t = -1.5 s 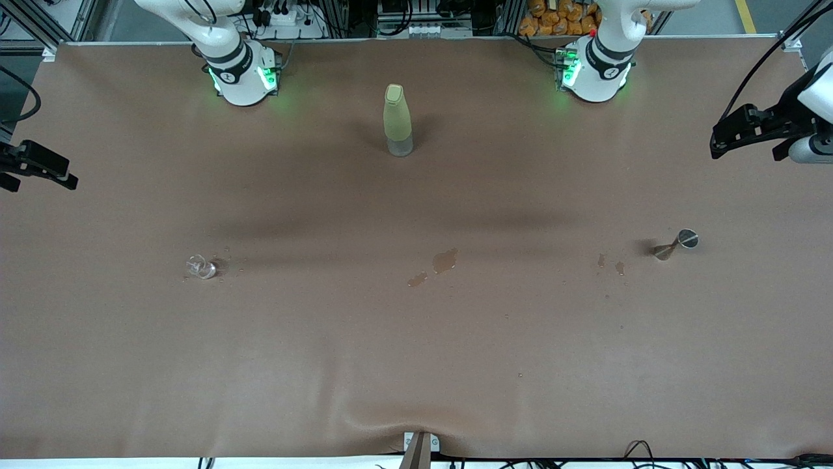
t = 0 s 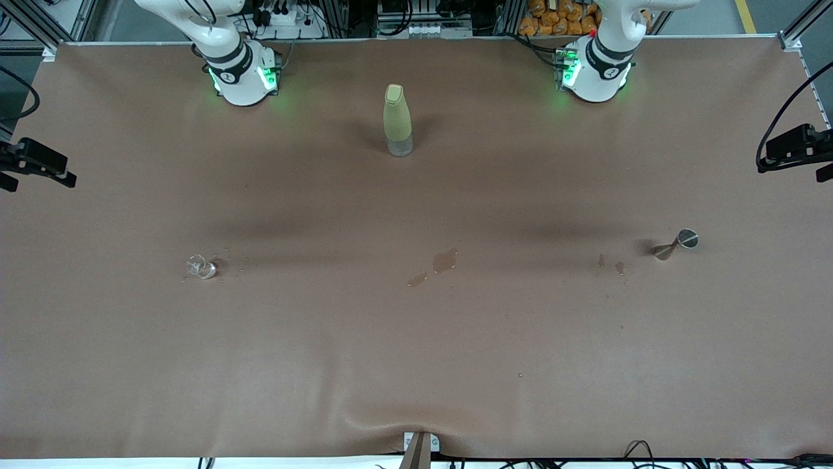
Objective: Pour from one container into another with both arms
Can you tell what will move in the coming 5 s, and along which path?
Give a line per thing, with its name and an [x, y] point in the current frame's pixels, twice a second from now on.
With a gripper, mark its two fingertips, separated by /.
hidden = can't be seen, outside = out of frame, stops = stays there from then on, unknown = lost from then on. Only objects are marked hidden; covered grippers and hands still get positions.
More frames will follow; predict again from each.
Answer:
robot's left gripper: [760, 169]/[814, 177] [767, 187]/[820, 202] [774, 200]/[814, 223] [774, 214]/[801, 247] [755, 225]/[772, 261] [737, 224]/[750, 260] [713, 225]/[721, 260] [691, 226]/[697, 261] [686, 226]/[691, 261] [678, 226]/[683, 261] [672, 229]/[677, 264]
robot's right gripper: [20, 188]/[74, 184] outside/[47, 172] outside/[15, 163] outside/[2, 169] [19, 224]/[37, 181] [67, 243]/[79, 204] [115, 258]/[123, 223] [148, 261]/[155, 228] [158, 261]/[169, 229] [170, 270]/[184, 239] [177, 277]/[193, 247]

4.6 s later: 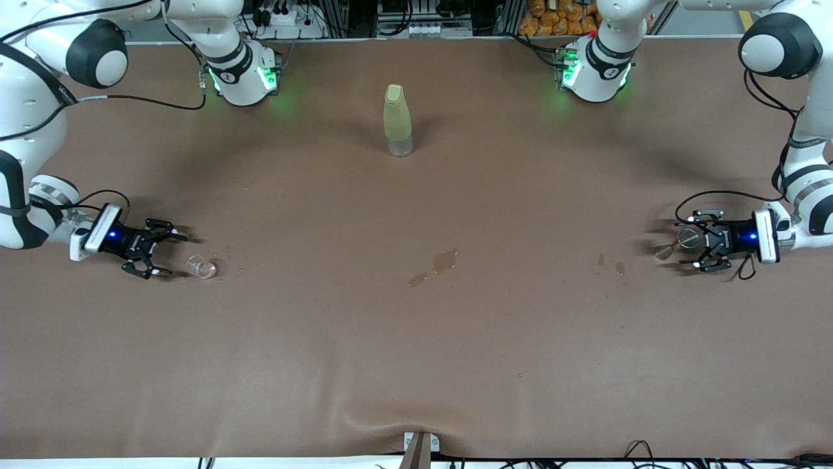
small clear glass: [200, 268] [200, 268] [200, 268] [200, 268] [200, 268] [200, 269] [205, 271] [215, 271] [222, 269] [227, 266] [224, 248]
robot's left gripper: [677, 227]/[681, 261] [671, 229]/[677, 264] [673, 228]/[678, 262] [669, 224]/[675, 257] [672, 225]/[679, 259] [671, 231]/[677, 260] [666, 237]/[670, 256] [667, 236]/[671, 257] [668, 238]/[671, 254] stops
robot's right gripper: [171, 271]/[185, 240] [178, 278]/[194, 248] [183, 283]/[200, 253] [195, 287]/[212, 257] [200, 292]/[217, 262] [205, 293]/[220, 266] [215, 284]/[218, 278] [227, 283]/[230, 277] [245, 279]/[247, 273] [253, 274]/[254, 267] [251, 253]/[251, 245]

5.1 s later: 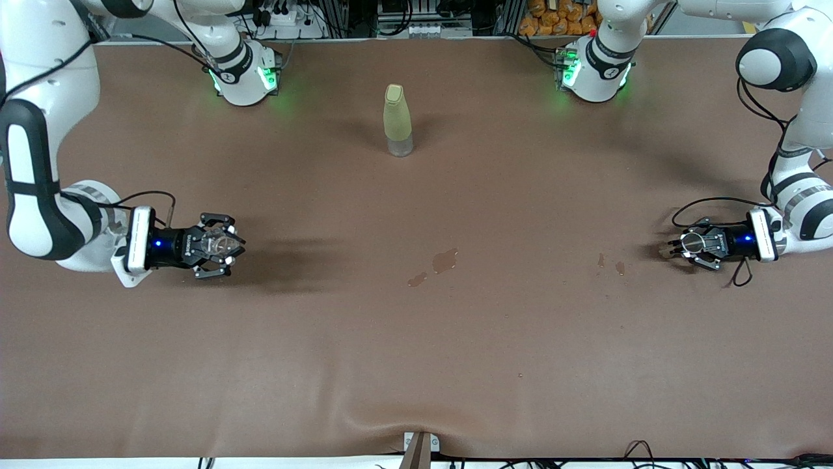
small clear glass: [224, 245] [219, 226] [228, 214] [256, 215] [286, 216] [312, 216] [336, 216] [355, 217] [364, 219] [368, 223] [371, 225]
metal jigger: [679, 248] [658, 259] [599, 275] [523, 281] [452, 282] [410, 273] [388, 264] [372, 258] stops
robot's left gripper: [671, 244]/[672, 252] [653, 253]/[654, 261] [592, 274]/[592, 283] [514, 282]/[514, 290] [439, 285]/[439, 293] [395, 272]/[395, 280] [373, 259]/[374, 267] stops
robot's right gripper: [251, 249]/[252, 241] [247, 227]/[247, 218] [260, 217]/[260, 209] [286, 221]/[286, 213] [315, 223]/[315, 214] [341, 225]/[342, 217] [367, 225]/[368, 217] [386, 225]/[387, 217] [392, 227]/[393, 220] [395, 231]/[397, 224] [399, 233]/[400, 226]

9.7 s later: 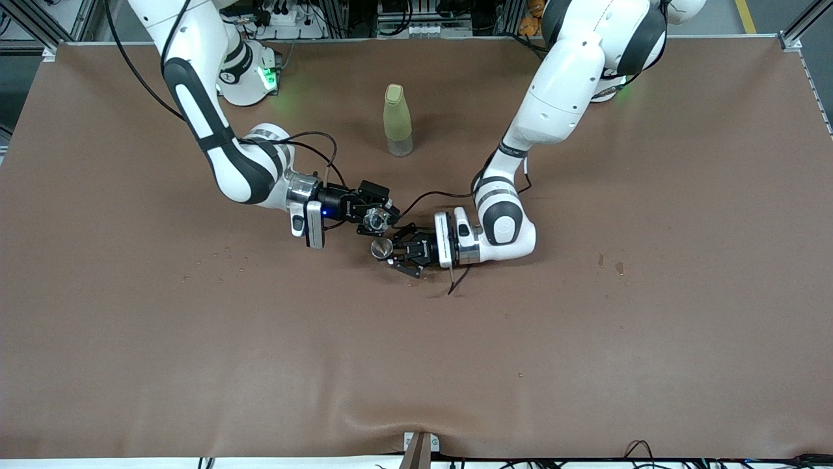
small clear glass: [377, 219] [384, 212] [384, 212] [384, 212] [384, 212] [384, 212] [386, 210] [388, 208] [388, 208] [371, 216] [331, 220]
metal jigger: [383, 250] [383, 250] [383, 247] [389, 240] [389, 240] [389, 240] [389, 240] [390, 241] [392, 242] [397, 244] [417, 251]
robot's left gripper: [376, 251]/[376, 259] [376, 251]/[377, 259] [376, 247]/[376, 255] [383, 239]/[383, 247] [383, 238]/[383, 246] [382, 238]/[382, 246] [383, 238]/[383, 247] [383, 239]/[383, 247] [384, 240]/[385, 248] [385, 241]/[385, 249] [397, 248]/[397, 256]
robot's right gripper: [407, 220]/[408, 215] [415, 212]/[415, 207] [415, 211]/[415, 207] [415, 211]/[415, 207] [415, 211]/[415, 207] [415, 211]/[415, 208] [417, 206]/[417, 204] [418, 205]/[417, 203] [418, 204]/[418, 203] [409, 212]/[409, 207] [370, 220]/[370, 212]

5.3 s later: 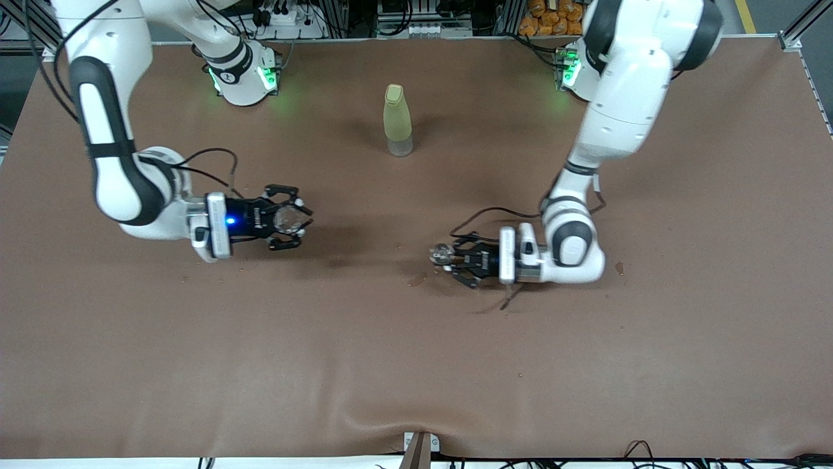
small clear glass: [290, 220] [240, 219] [223, 226] [211, 235] [212, 245] [224, 255] stops
metal jigger: [440, 258] [542, 268] [577, 267] [600, 263] [613, 260] stops
robot's left gripper: [433, 255]/[432, 263] [535, 267]/[534, 276] [605, 261]/[605, 270] [612, 258]/[613, 267] [604, 257]/[604, 265] [604, 259]/[604, 267] [604, 257]/[605, 270] [606, 253]/[608, 274] [618, 246]/[619, 268] [638, 241]/[637, 264] [673, 242]/[669, 271]
robot's right gripper: [323, 220]/[322, 213] [268, 224]/[269, 217] [231, 223]/[232, 216] [224, 236]/[225, 230] [233, 251]/[234, 245] [245, 258]/[245, 252] [246, 261]/[247, 255] [243, 268]/[244, 250] [229, 277]/[234, 245] [199, 271]/[203, 239] [147, 257]/[151, 222]

